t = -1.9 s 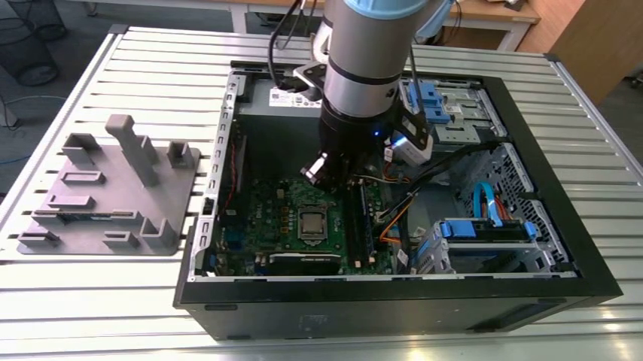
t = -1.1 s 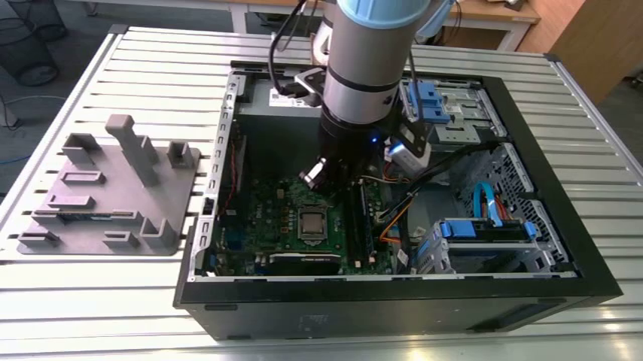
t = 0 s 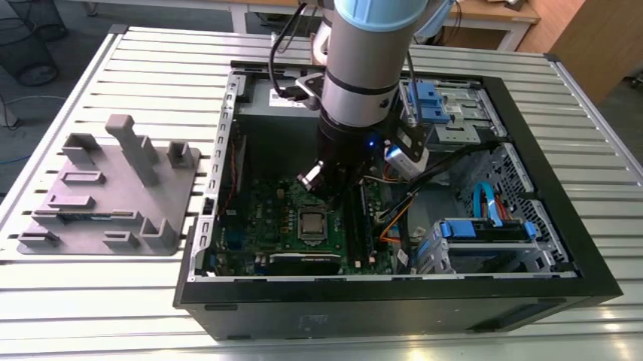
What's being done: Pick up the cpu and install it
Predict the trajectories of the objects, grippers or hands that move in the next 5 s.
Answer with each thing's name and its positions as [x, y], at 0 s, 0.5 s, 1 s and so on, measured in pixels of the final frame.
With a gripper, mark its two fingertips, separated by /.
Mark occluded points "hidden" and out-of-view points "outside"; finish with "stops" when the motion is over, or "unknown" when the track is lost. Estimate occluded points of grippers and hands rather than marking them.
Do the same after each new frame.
metal CPU socket lever: [328, 201] [328, 201] [328, 202] [328, 203] [328, 205] [328, 207] [328, 209] [328, 211] stops
gripper: [336, 210]/[336, 211] [335, 211]/[335, 212] [334, 213]/[334, 214] [335, 215]/[335, 215] [336, 216]/[335, 216] [336, 222]/[336, 222] [337, 225]/[336, 225] [337, 226]/[337, 226] [337, 227]/[337, 227] [337, 229]/[337, 230] [337, 232]/[337, 233]

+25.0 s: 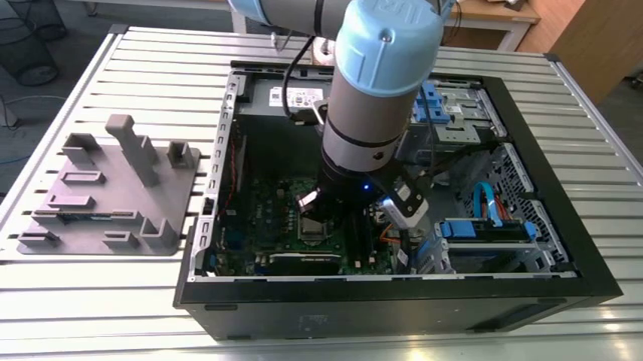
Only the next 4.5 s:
gripper: [339, 229]/[339, 229] [340, 228]/[339, 228] [340, 226]/[340, 226] [341, 222]/[340, 222] [340, 218]/[340, 218] [340, 218]/[340, 218] [340, 217]/[340, 217] [339, 217]/[339, 217] [339, 214]/[338, 214] [338, 211]/[338, 211]

